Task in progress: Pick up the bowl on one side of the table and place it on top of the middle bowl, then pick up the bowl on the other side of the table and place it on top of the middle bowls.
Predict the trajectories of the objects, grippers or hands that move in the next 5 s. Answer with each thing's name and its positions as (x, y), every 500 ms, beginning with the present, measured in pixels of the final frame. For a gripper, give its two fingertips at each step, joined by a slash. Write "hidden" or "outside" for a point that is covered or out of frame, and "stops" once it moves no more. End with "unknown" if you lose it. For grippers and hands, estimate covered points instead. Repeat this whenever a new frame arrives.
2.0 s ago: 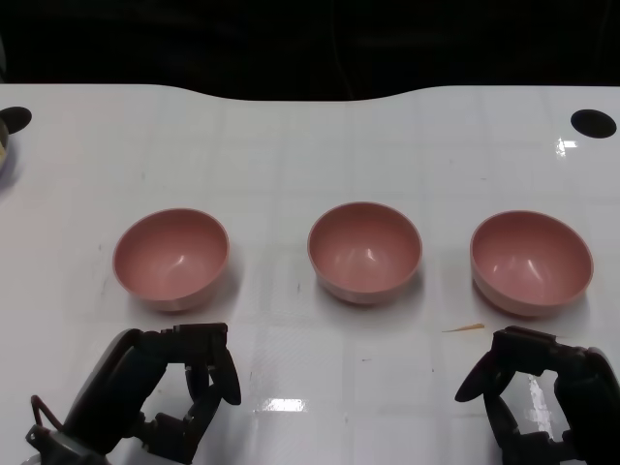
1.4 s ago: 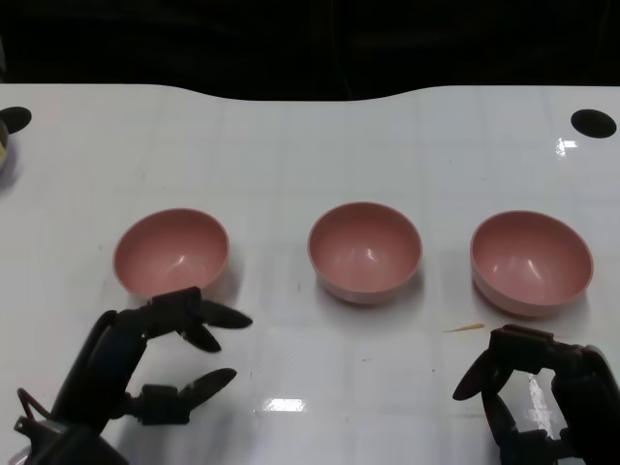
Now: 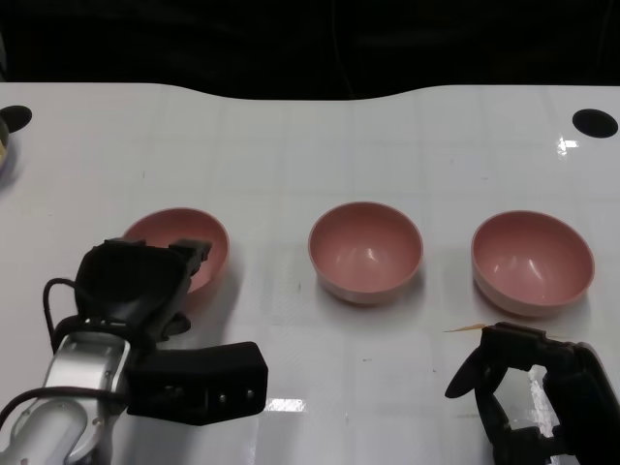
pink bowl: (171, 260) (169, 252) (207, 221) (282, 181) (342, 192) (367, 253) (367, 251) (366, 249) (366, 247) stops
left gripper: (188, 321)/(195, 268) (189, 312)/(196, 273) (223, 288)/(230, 254) (287, 248)/(294, 217) (335, 262)/(347, 232) (342, 297)/(373, 261) (347, 321)/(391, 238) (350, 334)/(399, 223) (349, 332)/(395, 217) (348, 330)/(390, 212) (310, 331)/(350, 249)
right gripper: (479, 387)/(446, 396) (477, 387)/(443, 395) (474, 388)/(441, 396) (473, 389)/(440, 397) (472, 392)/(439, 401) (470, 396)/(437, 405) stops

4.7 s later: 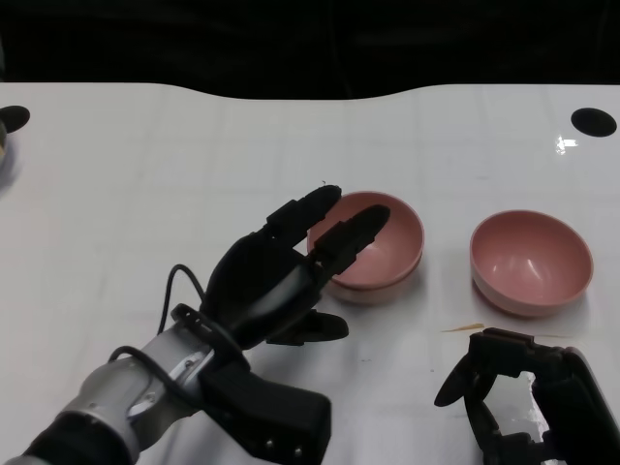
pink bowl: (531, 264) (531, 264) (531, 264) (531, 264) (531, 264) (531, 264) (531, 264) (531, 260) (501, 214) (464, 156) (391, 180)
left gripper: (348, 329)/(388, 210) (285, 332)/(325, 275) (223, 335)/(261, 339) (211, 368)/(231, 383) (209, 384)/(222, 403) (211, 386)/(224, 404) (213, 387)/(227, 406) (213, 387)/(228, 408) (215, 390)/(231, 410) (218, 392)/(233, 413) (220, 393)/(236, 414)
right gripper: (468, 395)/(435, 405) (467, 393)/(434, 403) (467, 390)/(433, 400) (481, 374)/(448, 380) (495, 334)/(466, 298) (500, 326)/(489, 224) (506, 336)/(499, 237) (503, 321)/(498, 272) (474, 275)/(473, 243) (440, 224)/(441, 198) (380, 249)/(375, 221)

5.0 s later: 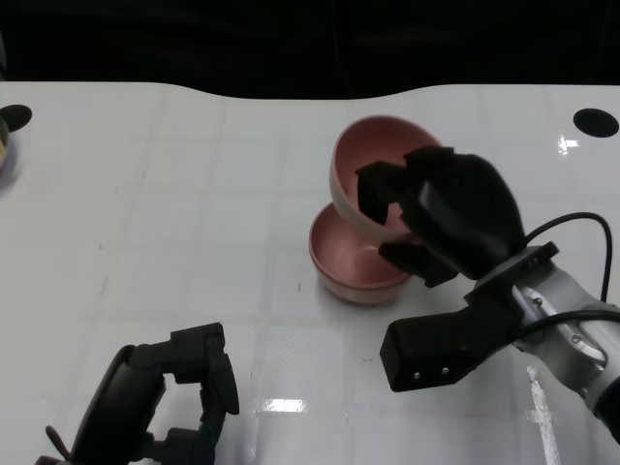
pink bowl: (391, 180) (370, 223) (350, 240) (353, 241) (353, 239) (354, 237) stops
right gripper: (380, 249)/(375, 221) (371, 285)/(353, 244) (360, 289)/(320, 218) (359, 285)/(319, 199) (360, 317)/(319, 228) (361, 327)/(328, 229) (362, 330)/(338, 221) (363, 332)/(348, 213) (412, 369)/(396, 276) (464, 382)/(437, 351) (492, 381)/(462, 391)

